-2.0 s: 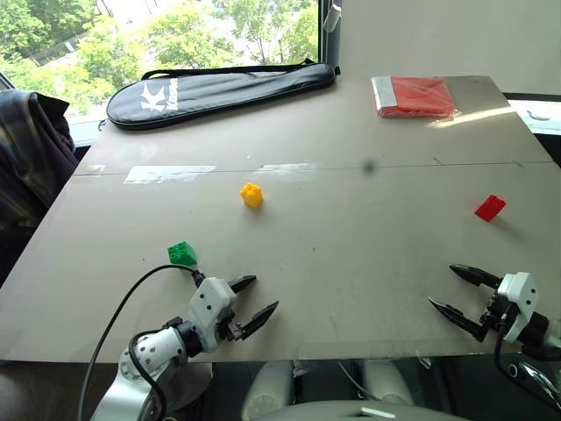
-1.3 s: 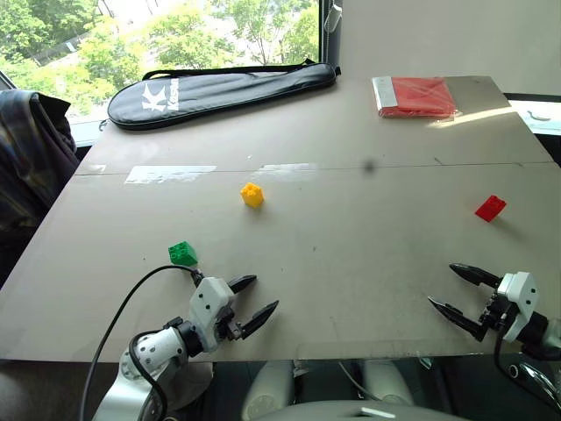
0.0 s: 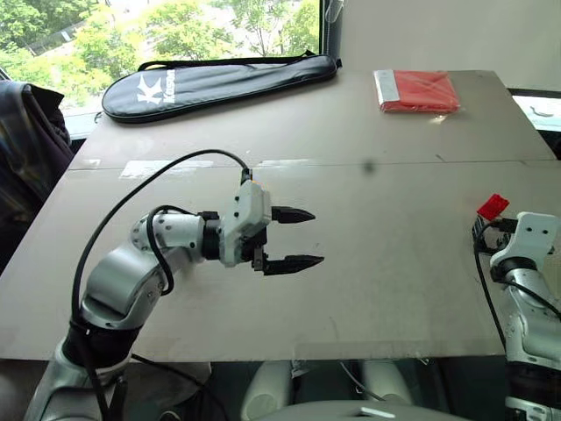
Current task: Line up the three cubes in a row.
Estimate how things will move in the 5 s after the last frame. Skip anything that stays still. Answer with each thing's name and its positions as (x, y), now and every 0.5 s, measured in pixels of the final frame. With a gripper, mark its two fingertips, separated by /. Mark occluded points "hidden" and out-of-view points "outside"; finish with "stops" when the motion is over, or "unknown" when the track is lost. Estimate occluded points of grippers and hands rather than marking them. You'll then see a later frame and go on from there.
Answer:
red cube: (493, 207) (481, 202) (479, 201) (466, 206) (391, 246) (389, 247) (388, 250) (388, 248) stops
left gripper: (316, 217)/(324, 258) (331, 207)/(338, 251) (325, 189)/(337, 230) (320, 195)/(333, 233) (309, 225)/(318, 264) (304, 243)/(315, 282) stops
right gripper: (513, 219)/(478, 217) (500, 202)/(462, 198) (489, 197)/(467, 199) (475, 203)/(454, 206) (394, 236)/(382, 256) (388, 235)/(384, 260) (386, 237)/(383, 262) (386, 231)/(384, 261) (386, 225)/(386, 259) stops

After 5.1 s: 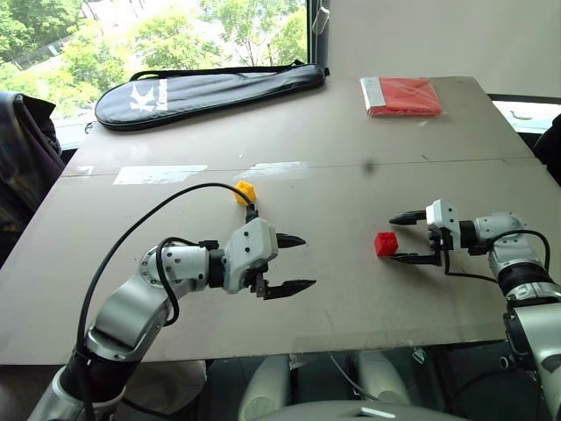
green cube: hidden hidden (177, 252) (182, 248) (183, 246) (184, 245) (201, 240) (285, 231) (343, 243) (356, 245) (356, 246)
left gripper: (307, 242)/(316, 281) (294, 237)/(308, 272) (222, 224)/(254, 240) (152, 260)/(192, 257) (161, 253)/(200, 250) (170, 248)/(208, 245) (192, 243)/(214, 242) (278, 229)/(292, 241) (340, 235)/(344, 254) (354, 237)/(357, 256) (353, 236)/(357, 259)
right gripper: (389, 221)/(388, 256) (400, 226)/(400, 266) (428, 225)/(426, 271) (436, 232)/(436, 283) (434, 227)/(435, 280) (431, 222)/(432, 275) (431, 222)/(431, 275) (434, 225)/(432, 276) (438, 234)/(435, 283) (444, 239)/(437, 285) (448, 240)/(439, 282)

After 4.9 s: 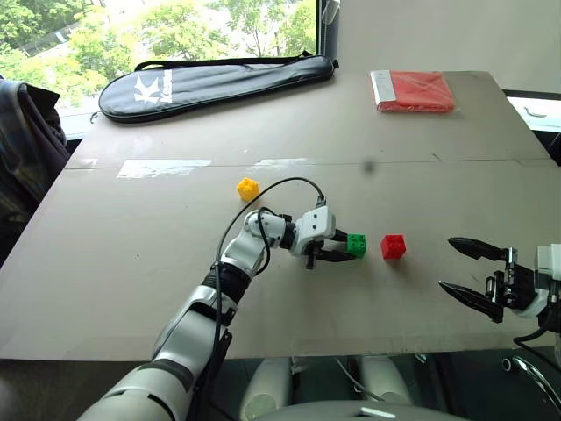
yellow cube: (248, 189) (248, 189) (248, 189) (252, 189) (251, 189) (252, 189) (288, 205) (323, 246) stops
left gripper: (353, 238)/(357, 257) (353, 232)/(356, 268) (319, 181)/(331, 219) (220, 178)/(252, 190) (240, 185)/(269, 199) (245, 186)/(265, 190) (284, 203)/(300, 212) (323, 237)/(330, 259) (320, 238)/(327, 259) (323, 232)/(325, 267) (316, 224)/(322, 258)
right gripper: (448, 240)/(438, 282) (449, 241)/(440, 283) (448, 223)/(439, 268) (442, 207)/(430, 246) (440, 210)/(427, 249) (441, 213)/(427, 253) (439, 216)/(427, 255) (437, 227)/(429, 273) stops

